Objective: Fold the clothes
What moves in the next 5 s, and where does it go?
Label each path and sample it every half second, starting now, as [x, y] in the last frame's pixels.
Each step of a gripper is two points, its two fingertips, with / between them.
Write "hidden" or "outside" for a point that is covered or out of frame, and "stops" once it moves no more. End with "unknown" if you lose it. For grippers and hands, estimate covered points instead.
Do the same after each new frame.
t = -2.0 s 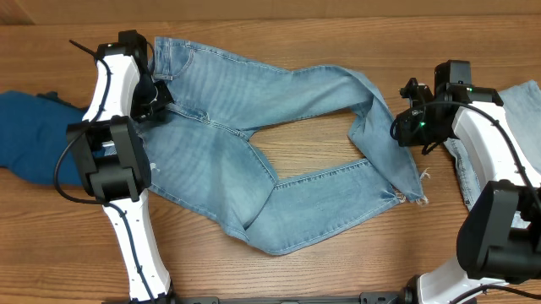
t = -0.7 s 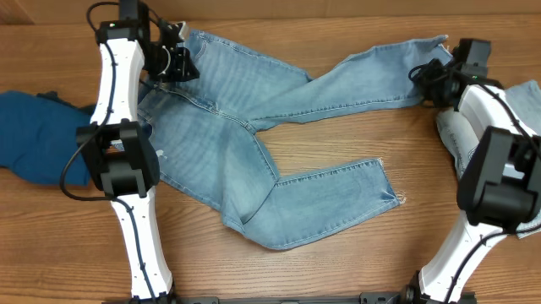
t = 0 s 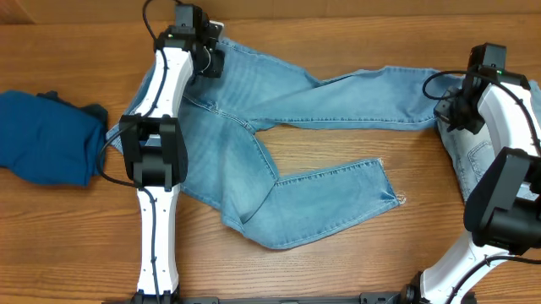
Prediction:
blue jeans with frayed hems: [255, 141] [257, 127] [262, 126] [270, 123] [270, 122] stops
folded pale denim garment: [506, 164] [508, 164] [508, 164] [508, 164] [508, 164] [508, 164] [519, 176] [534, 192] stops
robot's left gripper: [213, 65]/[215, 65] [146, 75]/[149, 74] [151, 38]/[170, 36] [154, 35]/[178, 33] [151, 50]/[174, 49] [150, 46]/[174, 46] [151, 49]/[174, 49] [146, 43]/[170, 43] [130, 29]/[158, 30] [132, 28]/[162, 29] [95, 125]/[137, 123]
robot's right gripper: [449, 121]/[449, 121] [417, 119]/[420, 121] [362, 170]/[366, 172] [448, 111]/[454, 114] [395, 167]/[400, 170] [443, 149]/[449, 153] [445, 126]/[449, 130] [475, 128]/[485, 142] [399, 157]/[411, 168] [416, 158]/[431, 172] [449, 123]/[473, 157]

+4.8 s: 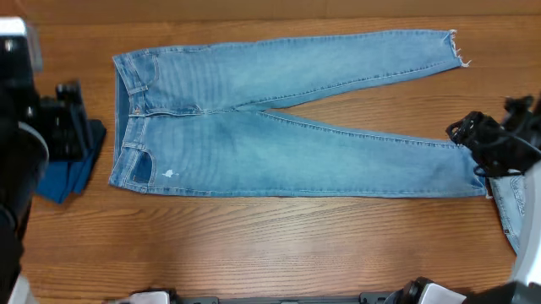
robot's left gripper: [27, 83]/[80, 81] [171, 158]/[205, 142] [157, 195]/[169, 172] [99, 218]/[132, 185] [110, 175]/[140, 169] [146, 152]/[161, 181] [171, 181]/[174, 211] [172, 156]/[180, 183] [180, 172]/[187, 202] [199, 190]/[207, 220] [201, 190]/[201, 191]
robot's right gripper: [448, 128]/[469, 154] [438, 130]/[468, 160] [437, 130]/[467, 160] [440, 128]/[470, 158] [441, 128]/[472, 158] [442, 127]/[473, 157] [447, 128]/[480, 158] [449, 125]/[482, 155] [453, 124]/[486, 154] [453, 123]/[486, 154] [452, 135]/[482, 168]

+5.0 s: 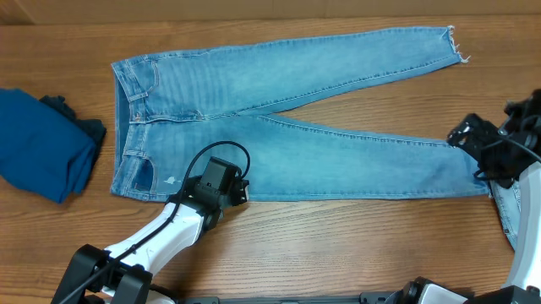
blue jeans with frayed hems: [270, 121] [270, 122] [266, 122] [266, 120] [270, 115] [270, 109] stops
robot's left gripper: [201, 190]/[201, 191] [198, 189]/[198, 190] [197, 187]/[197, 187] [188, 188]/[188, 189] [206, 141]/[206, 141] [201, 113]/[201, 113] [189, 109]/[191, 112] [187, 119]/[224, 136] [162, 112]/[189, 98] [180, 105]/[199, 122] [194, 105]/[199, 111]
robot's right gripper: [452, 135]/[482, 168] [408, 196]/[410, 219] [415, 194]/[415, 194] [463, 170]/[463, 171] [463, 99]/[463, 99] [426, 53]/[426, 53] [413, 34]/[429, 61] [413, 70]/[439, 95] [405, 79]/[433, 104] [405, 82]/[432, 107] [407, 85]/[435, 109]

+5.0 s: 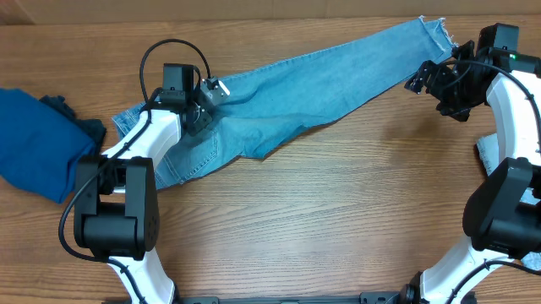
blue jeans with frayed hems: [267, 108] [267, 108] [267, 106] [266, 104] [267, 105] [273, 103] [325, 100] [321, 108] [293, 112] [281, 113] [281, 113]
robot's left gripper: [194, 105]/[199, 111] [200, 109]/[206, 116] [199, 72]/[200, 72] [174, 72]/[206, 95] [196, 153]/[202, 151] [188, 174]/[196, 170] [187, 171]/[196, 167] [190, 121]/[207, 115] [172, 137]/[186, 131] [150, 139]/[164, 133] [150, 139]/[164, 132]
robot's right gripper: [407, 85]/[435, 109] [407, 86]/[435, 111] [408, 88]/[437, 112] [408, 89]/[438, 113] [399, 76]/[399, 77] [346, 73]/[346, 73] [418, 84]/[418, 84] [399, 104]/[399, 104] [422, 85]/[423, 86] [451, 98]/[469, 112] [452, 105]/[458, 110]

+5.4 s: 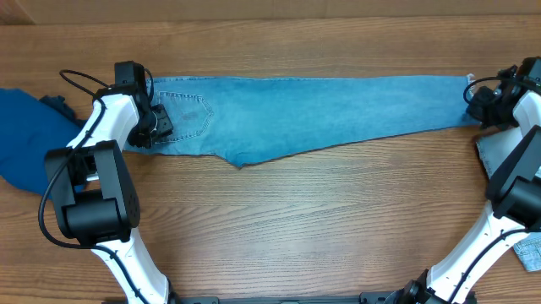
blue jeans with frayed hems: [282, 114] [278, 114] [273, 115] [272, 115] [272, 115] [272, 115] [272, 115] [295, 112] stops
robot's left gripper: [150, 138]/[164, 132] [140, 139]/[168, 132] [164, 94]/[193, 83] [116, 47]/[159, 39] [116, 57]/[159, 48] [118, 64]/[161, 55] stops
robot's right gripper: [475, 111]/[475, 111] [488, 91]/[508, 112] [460, 100]/[473, 115] [463, 106]/[463, 107] [470, 90]/[491, 110] [457, 95]/[473, 111] [454, 111]/[454, 111] [501, 78]/[501, 79] [493, 81]/[518, 103] [483, 95]/[497, 113] [481, 108]/[481, 109]

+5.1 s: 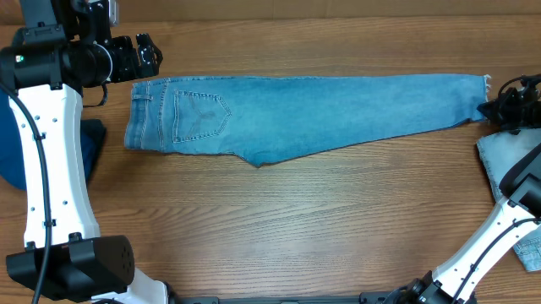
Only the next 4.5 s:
blue jeans with frayed hems: [296, 113] [291, 113] [287, 113] [279, 113] [260, 115] [258, 117] [258, 117] [258, 117] [258, 117] [239, 120]
robot's left gripper: [118, 65]/[161, 55] [118, 65]/[161, 55] [118, 65]/[161, 55] [118, 65]/[161, 55] [118, 65]/[161, 55] [118, 65]/[161, 55] [118, 65]/[161, 55] [207, 87]/[230, 85] [253, 122]/[253, 121] [209, 127]/[209, 127]
robot's right gripper: [479, 108]/[479, 108] [532, 83]/[532, 83] [461, 40]/[461, 40] [262, 61]/[262, 61] [194, 86]/[194, 86] [163, 100]/[180, 95] [296, 104]/[299, 104] [290, 116]/[292, 116] [288, 117]/[288, 117] [366, 115]/[366, 115]

